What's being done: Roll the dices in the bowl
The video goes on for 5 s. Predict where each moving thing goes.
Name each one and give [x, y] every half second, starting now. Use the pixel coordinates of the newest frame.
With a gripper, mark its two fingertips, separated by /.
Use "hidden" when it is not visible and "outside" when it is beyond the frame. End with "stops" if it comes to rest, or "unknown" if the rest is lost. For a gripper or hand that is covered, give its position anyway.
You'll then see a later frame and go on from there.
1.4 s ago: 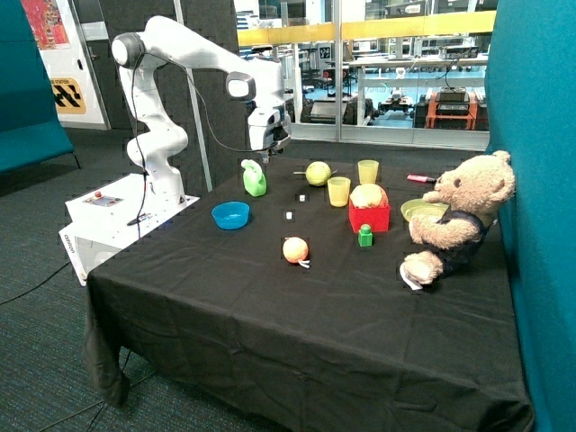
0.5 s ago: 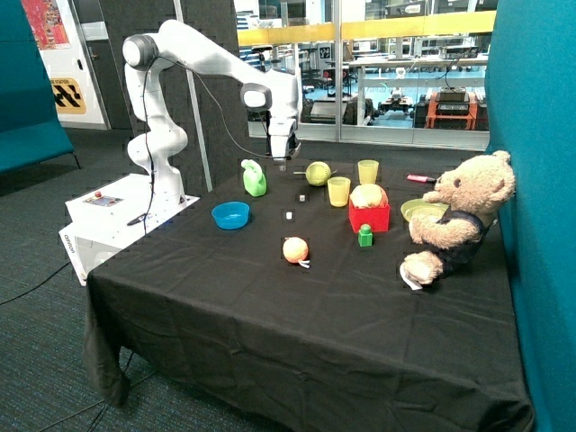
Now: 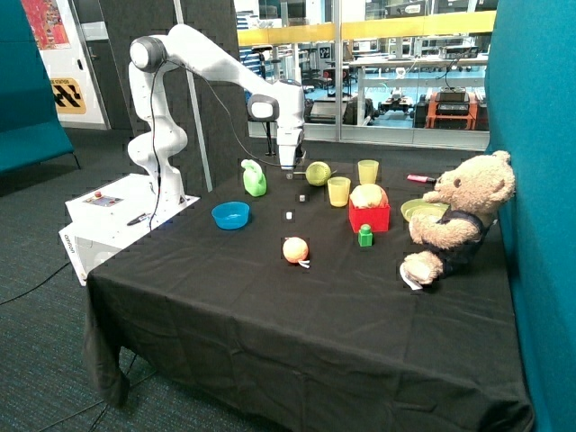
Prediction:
robot gripper: [289, 179]/[292, 175] [291, 183]/[294, 179] [293, 187]/[296, 183] [295, 190]/[298, 186] [298, 191]/[301, 187] [301, 192]/[302, 188] [301, 195]/[303, 191] [301, 198]/[303, 194] [301, 202]/[303, 198] stops

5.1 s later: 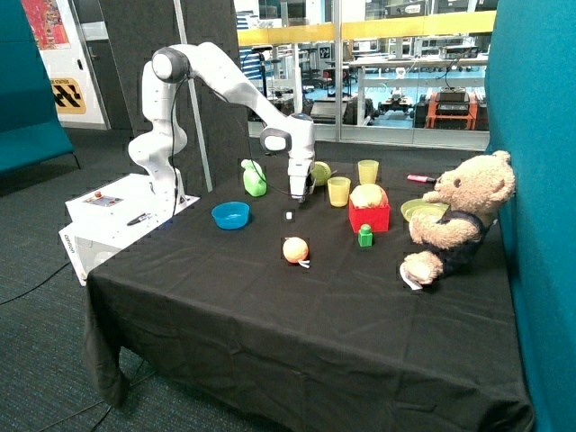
small white die: [302, 198] [300, 188] [298, 178] [291, 161] [271, 151] [251, 151] [234, 159] [227, 166] [230, 207] hidden hidden
robot gripper: [301, 203]/[303, 200] [299, 192]/[302, 190] [297, 182]/[300, 179] [290, 165]/[292, 162] [270, 155]/[273, 153] [249, 155]/[254, 153] [231, 162]/[237, 161] [224, 170]/[230, 168] [225, 172]/[234, 169] [231, 173]/[240, 169] [251, 175]/[258, 171]

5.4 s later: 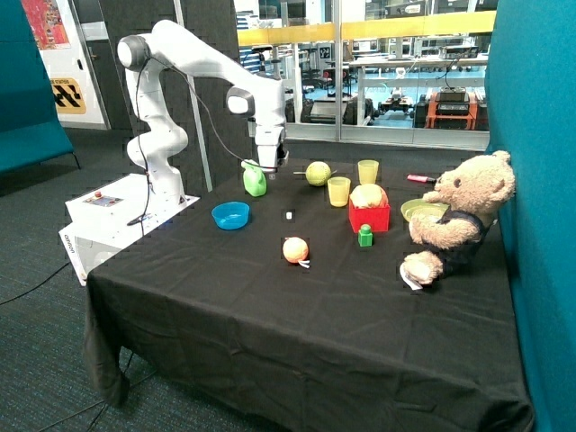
robot gripper: [272, 179]/[276, 175] [278, 190]/[281, 187] [284, 201]/[287, 198] [287, 209]/[290, 205] [288, 211]/[290, 207] [288, 213]/[291, 209] [288, 213]/[291, 209] [287, 216]/[290, 212] stops

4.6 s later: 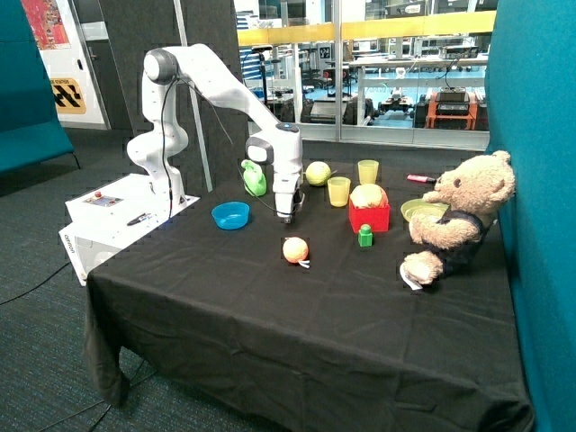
small white die: [289, 215] [289, 210] [289, 205] [289, 195] [285, 170] [268, 157] [246, 156] [236, 167] [240, 192] [244, 202] hidden
robot gripper: [287, 222]/[290, 219] [287, 216]/[290, 213] [288, 210]/[290, 207] [288, 200]/[291, 197] [284, 174]/[287, 172] [267, 161]/[270, 160] [244, 161]/[249, 159] [232, 169]/[238, 166] [231, 174]/[239, 171] [230, 178]/[239, 174] [234, 177]/[243, 173]

